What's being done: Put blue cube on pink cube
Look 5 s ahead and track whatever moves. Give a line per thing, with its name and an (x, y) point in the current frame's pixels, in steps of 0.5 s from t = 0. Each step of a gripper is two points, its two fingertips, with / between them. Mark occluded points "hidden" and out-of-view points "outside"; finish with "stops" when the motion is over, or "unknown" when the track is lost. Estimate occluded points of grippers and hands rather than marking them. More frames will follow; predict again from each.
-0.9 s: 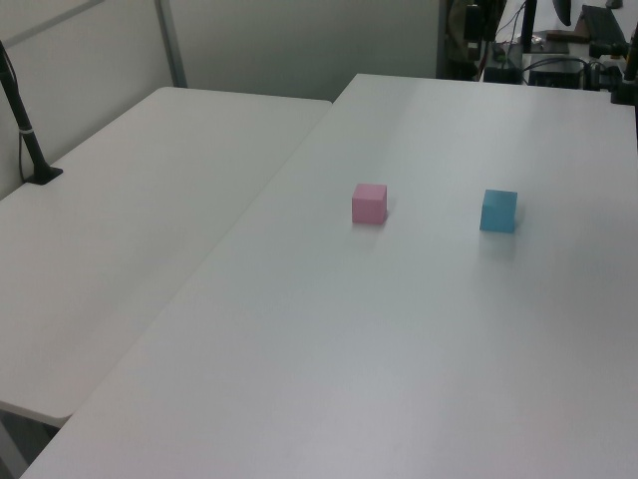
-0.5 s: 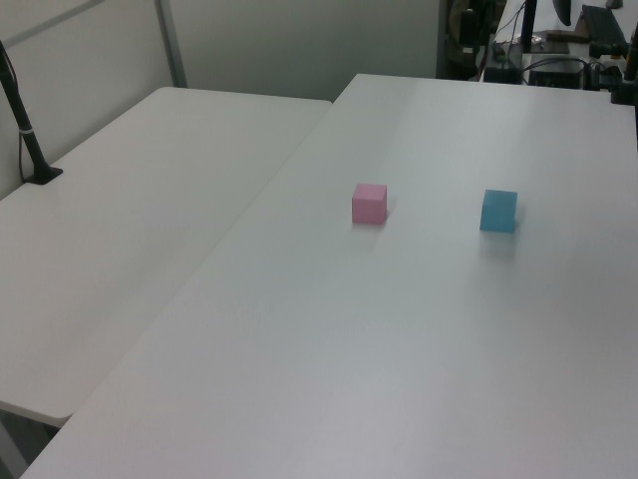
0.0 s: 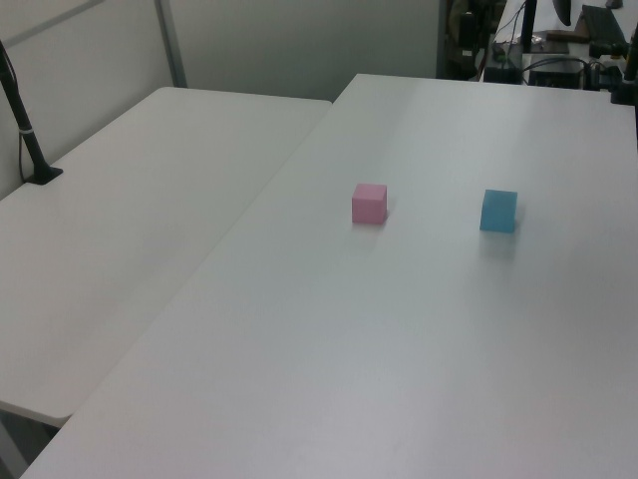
blue cube: (498, 211) (498, 211) (498, 211) (498, 211) (498, 211) (498, 211) (498, 211) (498, 211) (498, 211) (496, 208) (473, 174)
gripper: (482, 49)/(469, 68) (482, 49)/(469, 68) (482, 50)/(468, 69) (482, 49)/(468, 68) (482, 50)/(468, 69) (479, 60)/(467, 79) (482, 107)/(473, 128) (496, 157)/(491, 180) (503, 180)/(500, 204) (500, 205)/(498, 228) (479, 179)/(478, 194)

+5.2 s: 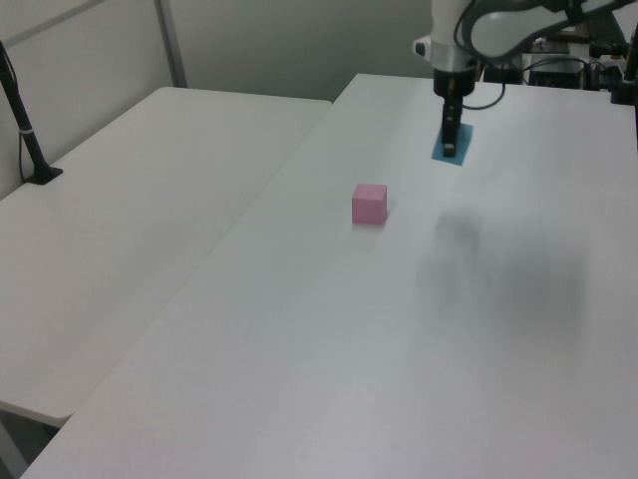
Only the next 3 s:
blue cube: (453, 143) (410, 150) (387, 163) (376, 177) (372, 181) stops
gripper: (453, 143)/(450, 157) (411, 152)/(406, 166) (388, 159)/(380, 173) (378, 177)/(369, 192) (379, 174)/(366, 196) (384, 161)/(369, 183) (432, 107)/(415, 127)

